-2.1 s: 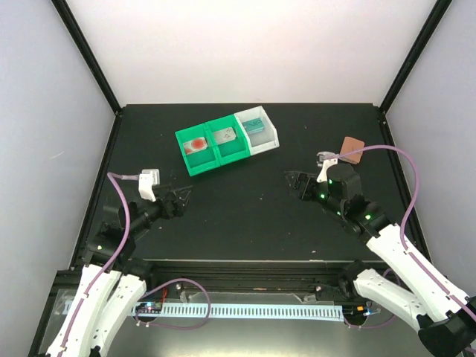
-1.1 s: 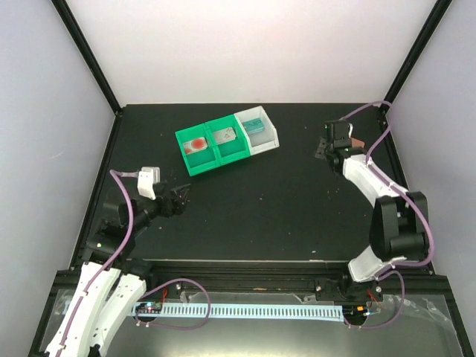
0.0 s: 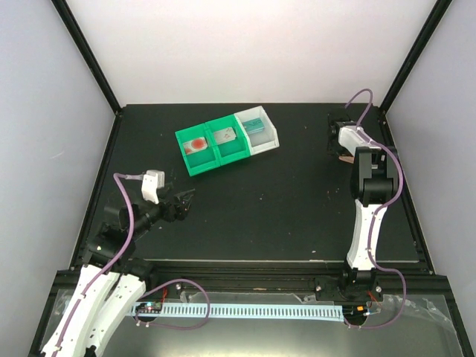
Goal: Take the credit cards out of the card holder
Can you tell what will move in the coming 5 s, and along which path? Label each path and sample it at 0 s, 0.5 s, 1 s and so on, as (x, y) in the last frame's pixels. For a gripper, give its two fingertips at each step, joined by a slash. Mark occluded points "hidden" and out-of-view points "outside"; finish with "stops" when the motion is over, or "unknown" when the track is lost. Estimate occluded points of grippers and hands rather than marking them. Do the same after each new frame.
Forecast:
pink leather card holder: (352, 150) (351, 152) (347, 158) (341, 167) (341, 167) (335, 170) (318, 181) (301, 199) (287, 208) (286, 209) (276, 215)
right gripper: (331, 139)/(330, 153) (333, 145)/(333, 156) (334, 156)/(333, 162) (334, 163)/(334, 168) (338, 158)/(337, 163) (332, 162)/(332, 168) (314, 175)/(314, 180) (296, 194)/(297, 198) (281, 205)/(282, 210) (282, 208)/(284, 213) (271, 213)/(272, 218)

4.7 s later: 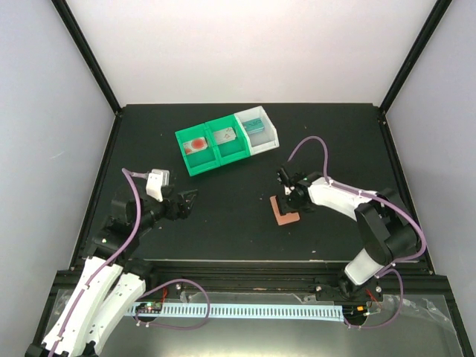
pink leather card holder: (284, 210) (271, 217) (269, 219) (269, 219) (268, 219) (264, 218) (248, 213) (232, 210) (231, 216) (237, 221) (239, 222)
left gripper: (198, 190)/(196, 196) (198, 190)/(196, 196) (199, 190)/(196, 196) (198, 190)/(196, 196) (199, 191)/(197, 197) (202, 193)/(200, 199) (218, 206)/(214, 211) (225, 207)/(224, 211) (226, 211)/(225, 214) (229, 213)/(228, 216) (230, 213)/(230, 216)
right gripper: (281, 209)/(283, 214) (266, 216)/(267, 220) (262, 217)/(263, 222) (261, 218)/(263, 222) (261, 218)/(262, 222) (259, 216)/(261, 220) (249, 207)/(251, 212) (234, 201)/(235, 204) (240, 207)/(242, 210) (251, 211)/(252, 215) (251, 212)/(252, 216)

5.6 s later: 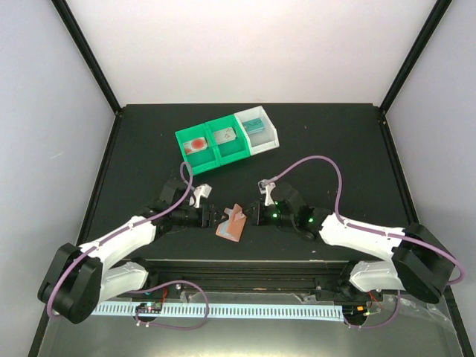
pink leather card holder: (232, 224) (240, 226) (243, 227) (248, 227) (253, 227) (256, 227) (256, 227) (251, 227) (247, 228) stops
left gripper: (228, 216)/(228, 219) (226, 219)/(225, 222) (228, 222)/(227, 225) (232, 222)/(231, 224) (236, 223)/(235, 225) (242, 220)/(242, 222) (244, 222)/(243, 224) (236, 222)/(236, 224) (232, 225)/(231, 227) stops
right gripper: (245, 211)/(246, 214) (271, 227)/(272, 230) (274, 230)/(274, 233) (272, 228)/(273, 233) (262, 216)/(267, 226) (258, 225)/(260, 230) (254, 227)/(256, 231) (248, 224)/(249, 228) (249, 222)/(251, 227) (260, 223)/(262, 228) (239, 220)/(241, 225)

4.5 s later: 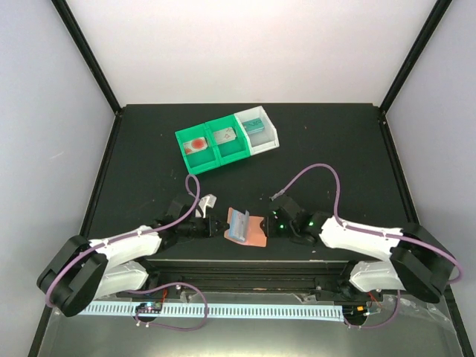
white floral credit card: (238, 225) (237, 225) (237, 226) (236, 227) (235, 228) (235, 229) (236, 229) (239, 229) (239, 228) (244, 228) (248, 224)
right gripper: (260, 223)/(262, 228) (239, 220)/(241, 225) (241, 222)/(243, 226) (244, 224)/(245, 228) (241, 225)/(243, 229) (241, 226)/(242, 230) (241, 227)/(242, 230) (245, 226)/(246, 229) (245, 226)/(246, 229) (248, 225)/(249, 228) (252, 222)/(253, 224)

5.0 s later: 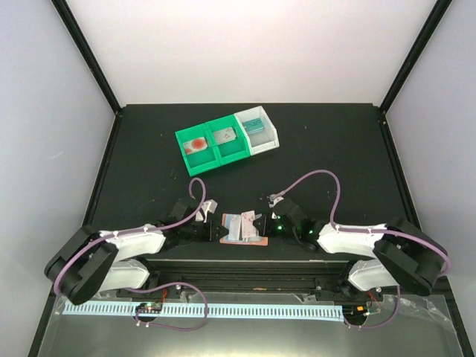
white floral credit card: (248, 225) (248, 214) (242, 209) (237, 213) (236, 225) (234, 233) (233, 234) (234, 231) (248, 191) (249, 157) (255, 160)
left gripper: (229, 231)/(228, 234) (234, 218)/(232, 222) (235, 215)/(233, 218) (234, 218)/(233, 220) (231, 228)/(230, 231) (229, 235)/(228, 238) (229, 236)/(228, 239) (229, 235)/(228, 239) (220, 219)/(216, 227) (208, 193)/(207, 206) (189, 160)/(192, 170)
right gripper: (252, 222)/(253, 225) (254, 213)/(255, 215) (249, 209)/(250, 211) (247, 212)/(248, 215) (248, 200)/(251, 207) (244, 219)/(246, 224) (243, 223)/(244, 226) (244, 221)/(245, 224) (257, 186)/(258, 189) (258, 155)/(259, 158) (264, 157)/(265, 160)

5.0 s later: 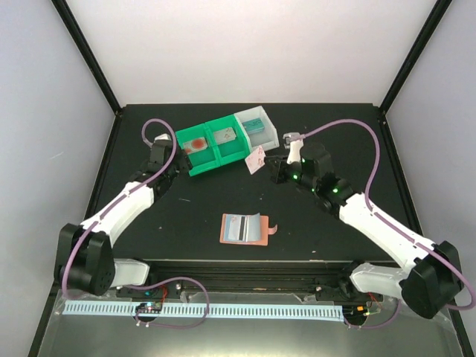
white floral credit card: (256, 160) (265, 172) (269, 173) (269, 174) (269, 175) (269, 176) (270, 176) (269, 176) (260, 170) (249, 150) (242, 150)
green and white sorting bins: (228, 141) (228, 141) (228, 141) (228, 141) (227, 141) (227, 141) (227, 142) (230, 153) (243, 158) stops
left gripper: (187, 158)/(190, 167) (189, 151)/(194, 161) (189, 157)/(195, 168) (190, 162)/(195, 172) (189, 152)/(195, 161) (188, 154)/(193, 161) (188, 157)/(192, 162) (189, 169)/(193, 174) (200, 173)/(204, 179) (204, 168)/(208, 181) (207, 184)/(205, 198)
right gripper: (265, 158)/(266, 161) (274, 172)/(275, 174) (279, 173)/(279, 175) (279, 174)/(280, 176) (278, 175)/(279, 177) (279, 176)/(280, 178) (279, 176)/(280, 178) (278, 176)/(279, 178) (267, 169)/(268, 172) (254, 148)/(255, 151) (248, 147)/(248, 150)

